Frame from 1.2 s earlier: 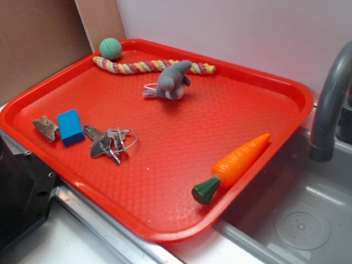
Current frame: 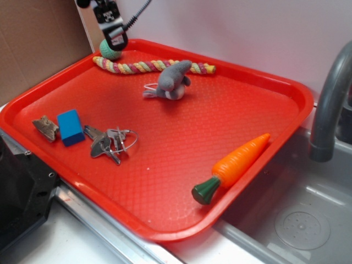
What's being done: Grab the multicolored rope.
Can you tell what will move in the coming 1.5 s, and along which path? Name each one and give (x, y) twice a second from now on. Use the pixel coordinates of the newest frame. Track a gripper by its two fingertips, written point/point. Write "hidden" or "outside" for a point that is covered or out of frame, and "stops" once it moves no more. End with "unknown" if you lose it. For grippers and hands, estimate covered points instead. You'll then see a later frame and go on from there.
robot's right gripper: (114, 26)/(123, 43) (142, 48)/(146, 64) (147, 64)/(151, 80) (148, 71)/(150, 80)

